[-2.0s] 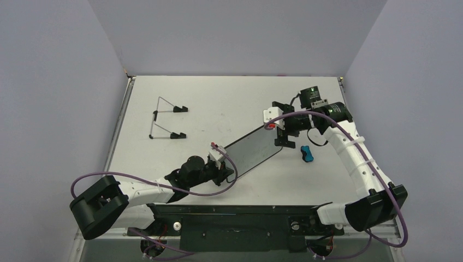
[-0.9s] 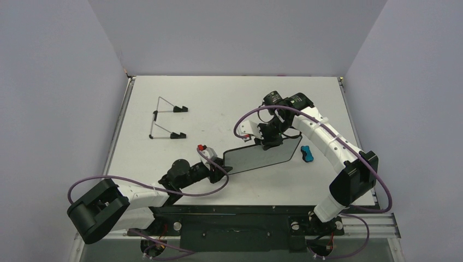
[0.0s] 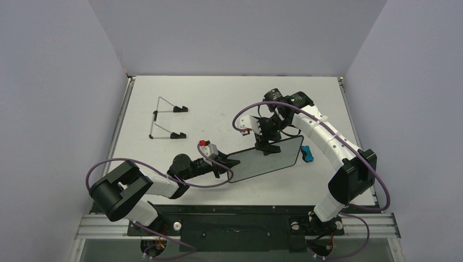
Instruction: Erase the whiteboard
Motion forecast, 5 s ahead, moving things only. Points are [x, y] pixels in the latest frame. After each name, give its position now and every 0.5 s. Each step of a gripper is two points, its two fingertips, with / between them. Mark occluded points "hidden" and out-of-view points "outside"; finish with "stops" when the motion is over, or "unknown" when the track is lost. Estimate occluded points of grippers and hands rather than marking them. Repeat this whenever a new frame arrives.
black-framed whiteboard: [264, 159] [246, 154] [239, 150] [239, 150] [239, 150] [240, 150] [254, 148] stops
blue eraser: [307, 153] [307, 153] [307, 153] [307, 153] [306, 153] [287, 148] hidden hidden hidden hidden hidden
robot's left gripper: [239, 159]/[240, 160] [224, 157]/[225, 158] [219, 155]/[220, 155] [219, 155]/[220, 155] [219, 155]/[220, 155] [220, 156]/[221, 157] [232, 152]/[232, 152] [236, 150]/[237, 150] stops
robot's right gripper: [264, 154]/[260, 136] [286, 141]/[299, 123] [304, 145]/[317, 142] [303, 153]/[312, 151] [305, 155]/[308, 154] [283, 151]/[285, 149] [255, 164]/[255, 161] [248, 165]/[248, 161] [250, 169]/[249, 166] [252, 165]/[252, 162] [252, 169]/[252, 166]

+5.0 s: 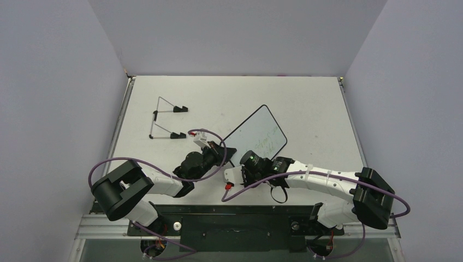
robot's right gripper: [253, 171]/[252, 168] [250, 166]/[249, 162] [255, 167]/[255, 163] [251, 168]/[251, 164] [252, 158]/[253, 155] [251, 165]/[251, 161] [250, 160]/[251, 157] [251, 154]/[253, 151] [251, 157]/[252, 153] [255, 163]/[255, 159] [261, 151]/[262, 147]

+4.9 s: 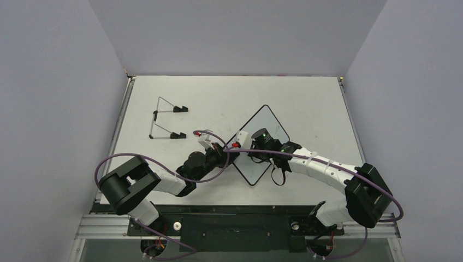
robot's right gripper: [261, 151]/[263, 147] [259, 162]/[259, 158] [258, 151]/[260, 148] [257, 160]/[258, 156] [259, 161]/[259, 157] [263, 160]/[264, 156] [262, 170]/[261, 167] [267, 161]/[268, 157] [270, 153]/[271, 149] [265, 156]/[266, 153] [267, 156]/[269, 153]

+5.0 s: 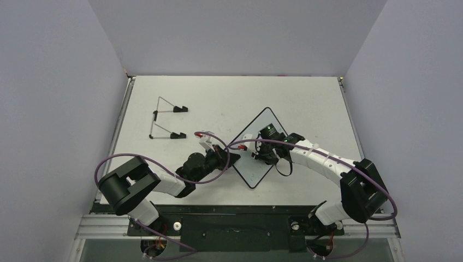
blue eraser: [264, 157] [265, 155] [265, 152] [264, 156] [270, 151] [265, 161] [268, 157] [270, 153] [270, 151] stops
robot's right gripper: [266, 160]/[267, 157] [271, 152]/[272, 149] [264, 162]/[265, 158] [265, 156]/[267, 153] [271, 154]/[273, 151] [266, 164]/[267, 161] [272, 157]/[273, 154] [270, 156]/[271, 154] [268, 163]/[269, 160] [273, 149]/[275, 147] [269, 153]/[271, 150]

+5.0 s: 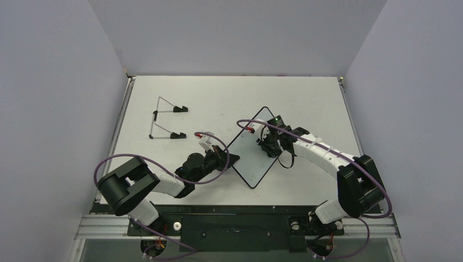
blue eraser: [268, 149] [268, 149] [270, 146] [267, 149] [265, 151] [268, 147] [274, 144] [278, 148] [278, 149] stops

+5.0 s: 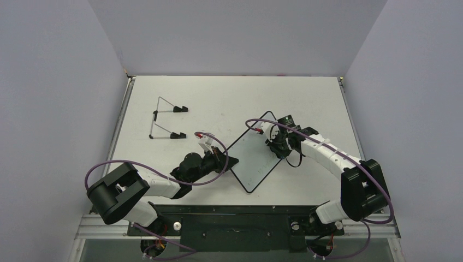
blue eraser: [276, 151] [271, 161] [272, 158] [274, 154] [272, 156] [273, 155] [268, 156] [266, 153] [268, 153] [266, 155] [265, 158]
robot's right gripper: [278, 153]/[280, 150] [273, 164]/[274, 161] [276, 157]/[277, 154] [276, 156]/[278, 153] [272, 163]/[273, 160] [276, 155]/[277, 152] [267, 160]/[268, 157] [266, 157]/[267, 154] [271, 151]/[273, 149] [263, 159]/[265, 156] [267, 157]/[268, 154]

